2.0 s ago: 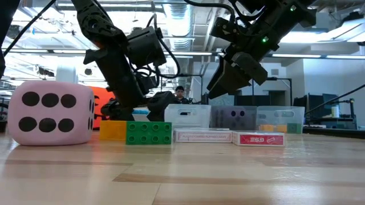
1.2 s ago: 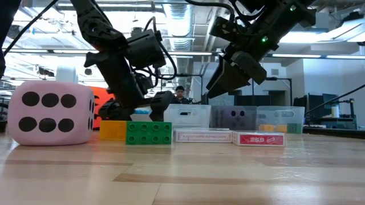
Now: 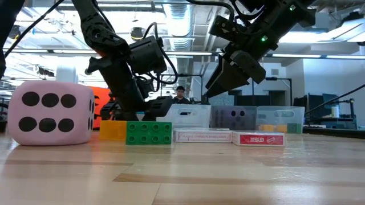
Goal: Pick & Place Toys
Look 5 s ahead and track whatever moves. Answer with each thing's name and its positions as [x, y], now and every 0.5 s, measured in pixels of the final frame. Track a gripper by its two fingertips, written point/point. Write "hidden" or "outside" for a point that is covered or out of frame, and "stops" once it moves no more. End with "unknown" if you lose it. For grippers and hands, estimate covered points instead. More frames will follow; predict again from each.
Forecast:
blue toy brick: hidden [161, 126] [161, 62] [170, 51] [177, 36] [178, 34] [187, 32] [216, 38] [251, 61] [275, 106] [276, 121]
robot's left gripper: [141, 138]/[153, 138] [155, 126]/[162, 125] [155, 67]/[159, 59] [161, 59]/[165, 48] [170, 44]/[173, 31] [171, 42]/[174, 28] [169, 46]/[172, 26] [167, 48]/[171, 25] [163, 57]/[173, 41] [162, 57]/[173, 42] [164, 54]/[173, 39]
robot's right gripper: [207, 95]/[206, 88] [202, 90]/[202, 84] [184, 57]/[184, 50] [180, 46]/[181, 36] [181, 51]/[181, 41] [180, 47]/[181, 41] [188, 42]/[189, 40] [220, 49]/[221, 48] [274, 65]/[276, 64] [275, 83]/[282, 80] [247, 65]/[249, 67]

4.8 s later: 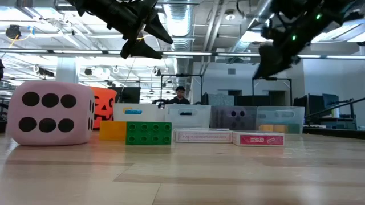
red playing card box: [258, 138] [258, 138] [258, 138] [253, 138] [244, 136] [244, 134] [248, 134] stops
white playing card box with pink lettering: [203, 136] [203, 136] [203, 136] [200, 136] [196, 136] [194, 136] stops
robot's left gripper: [162, 57]/[172, 42] [167, 49]/[172, 35] [197, 61]/[205, 41] [196, 86]/[202, 76] [196, 83]/[202, 72] [195, 84]/[201, 74] [193, 87]/[199, 78] [190, 91]/[196, 82] [188, 94]/[193, 85] [188, 94]/[193, 85] [181, 103]/[187, 97]
robot's right gripper: [253, 78]/[262, 77] [265, 56]/[255, 65] [269, 97]/[258, 97] [248, 121]/[239, 117] [244, 142]/[241, 136] [242, 135]/[246, 125] [241, 86]/[240, 86] [223, 118]/[220, 115] [215, 135]/[216, 129] [214, 135]/[215, 130] [214, 137]/[213, 132]

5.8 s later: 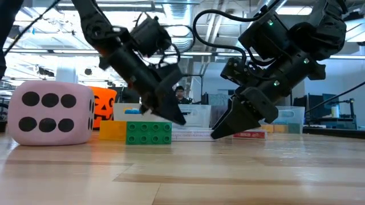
robot's left gripper: [185, 123]/[185, 123] [191, 129]/[191, 129] [194, 125]/[194, 125] [205, 113]/[205, 113] [217, 98]/[217, 98] [215, 102]/[215, 102] [207, 112]/[207, 112] [193, 126]/[193, 126] [192, 128]/[192, 128] stops
robot's right gripper: [212, 136]/[213, 132] [212, 136]/[212, 131] [215, 138]/[211, 129] [211, 135]/[209, 126] [204, 127]/[203, 120] [206, 129]/[204, 125] [208, 134]/[211, 130] [208, 135]/[210, 130] [208, 135]/[211, 130] [207, 134]/[210, 129] [210, 139]/[214, 131]

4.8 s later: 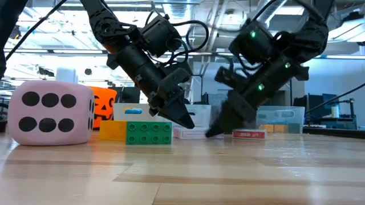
robot's left gripper: [191, 129]/[191, 129] [190, 130]/[190, 130] [189, 130]/[189, 130] [190, 130]/[190, 130] [189, 130]/[190, 130] [190, 130]/[190, 130] [190, 130]/[190, 130] [190, 130]/[190, 130] [191, 129]/[191, 129] [195, 126]/[195, 126] [199, 122]/[199, 122]
robot's right gripper: [208, 137]/[213, 130] [212, 141]/[213, 134] [222, 144]/[215, 140] [228, 144]/[216, 141] [226, 148]/[221, 144] [217, 145]/[222, 142] [215, 144]/[222, 140] [207, 136]/[213, 135] stops

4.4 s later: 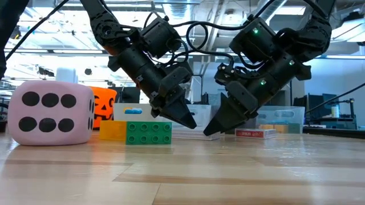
white playing card box with pink lettering: [193, 133] [193, 133] [194, 133] [195, 133] [198, 123] [202, 83] [195, 81] [188, 90] [184, 127] stops
robot's left gripper: [194, 127]/[194, 127] [198, 123]/[198, 123] [200, 121]/[200, 121] [199, 121]/[199, 121] [182, 83]/[183, 82] [170, 30]/[170, 29] [157, 65]/[157, 65] [157, 65]/[157, 65] [158, 63]/[158, 63] [164, 78]/[164, 78] [175, 109]/[177, 107]
robot's right gripper: [205, 133]/[212, 134] [206, 134]/[212, 135] [203, 144]/[211, 142] [193, 144]/[202, 141] [203, 135]/[209, 134] [201, 73]/[210, 81] [197, 64]/[206, 73] [180, 83]/[192, 89] [176, 81]/[190, 87] [192, 89]/[197, 89] [210, 92]/[211, 88]

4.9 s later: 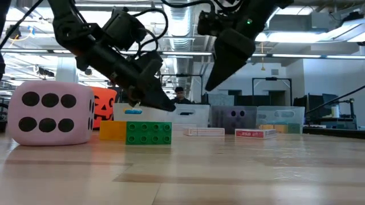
white playing card box with red stripes: [204, 132] [204, 132] [204, 132] [203, 132] [202, 132] [175, 133] [162, 133] stops
robot's left gripper: [174, 109]/[175, 108] [182, 95]/[184, 94] [202, 84]/[202, 84] [202, 119]/[202, 119] [187, 139]/[187, 139] [170, 133]/[170, 133] [147, 113]/[147, 113] [159, 86]/[159, 86] [165, 74]/[165, 74] stops
robot's right gripper: [207, 89]/[208, 87] [218, 97]/[220, 90] [223, 98]/[226, 90] [224, 99]/[226, 90] [224, 99]/[226, 90] [217, 95]/[218, 86] [202, 72]/[207, 62] [241, 57]/[246, 62] [233, 93]/[237, 95] [198, 116]/[200, 116] [188, 122]/[193, 121]

